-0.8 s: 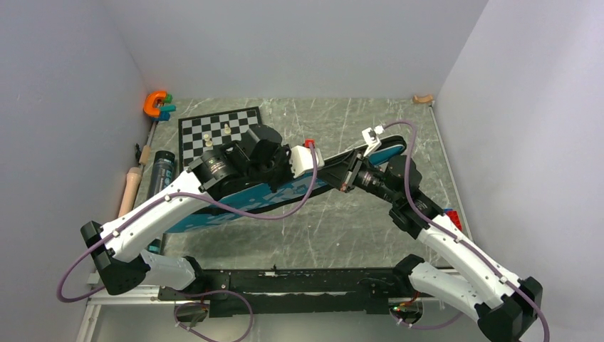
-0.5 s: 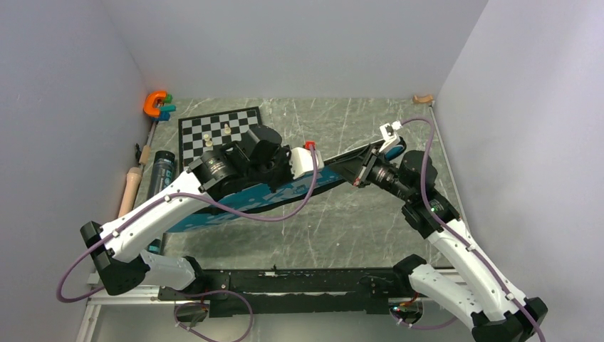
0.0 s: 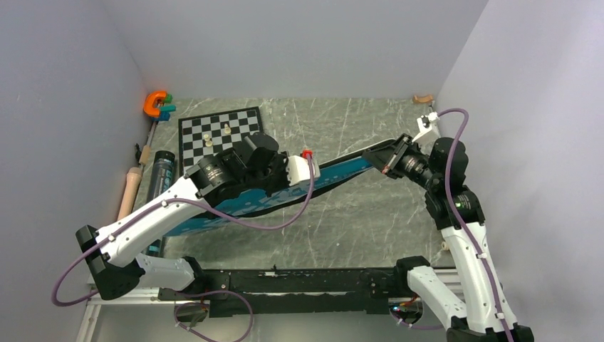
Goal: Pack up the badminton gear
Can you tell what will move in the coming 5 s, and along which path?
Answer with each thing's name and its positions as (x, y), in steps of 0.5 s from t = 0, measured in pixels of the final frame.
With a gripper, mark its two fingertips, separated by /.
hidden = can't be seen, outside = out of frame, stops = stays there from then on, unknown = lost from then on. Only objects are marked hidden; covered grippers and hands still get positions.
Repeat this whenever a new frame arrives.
blue racket bag: (277, 194) (278, 195) (279, 196) (277, 202) (286, 222) (282, 214) (280, 217) (277, 232) stops
black shuttlecock tube: (156, 208) (156, 208) (156, 208) (156, 208) (156, 208) (156, 208) (156, 208) (156, 208) (158, 207) (163, 202) (174, 188)
robot's left gripper: (292, 178)/(292, 179) (292, 182)/(292, 182) (293, 182)/(293, 182) (289, 193)/(289, 193) (311, 218)/(311, 218) (322, 199)/(322, 199) (315, 197)/(317, 200) (286, 153)/(301, 175) (166, 168)/(194, 177) (146, 200)/(174, 204) (154, 214)/(172, 216)
robot's right gripper: (365, 154)/(365, 154) (384, 158)/(384, 158) (396, 162)/(396, 162) (407, 151)/(421, 161) (391, 166)/(402, 176) (382, 170)/(392, 179) (366, 171)/(377, 179) (364, 171)/(379, 182) stops

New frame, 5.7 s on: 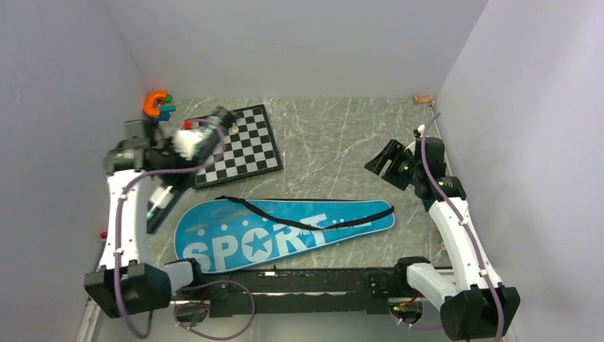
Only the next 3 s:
black shuttlecock tube: (187, 170) (261, 178) (294, 184) (297, 189) (294, 187) stops
robot's left gripper: (180, 170)/(195, 183) (271, 178)/(272, 195) (292, 182)/(292, 199) (291, 182)/(291, 206) (282, 166)/(288, 192) (211, 148)/(235, 169) (195, 171)/(221, 184)
robot's right gripper: (367, 165)/(383, 175) (374, 163)/(390, 174) (376, 166)/(392, 178) (375, 166)/(394, 180) (376, 161)/(398, 176) (381, 154)/(404, 169) (381, 150)/(404, 164)

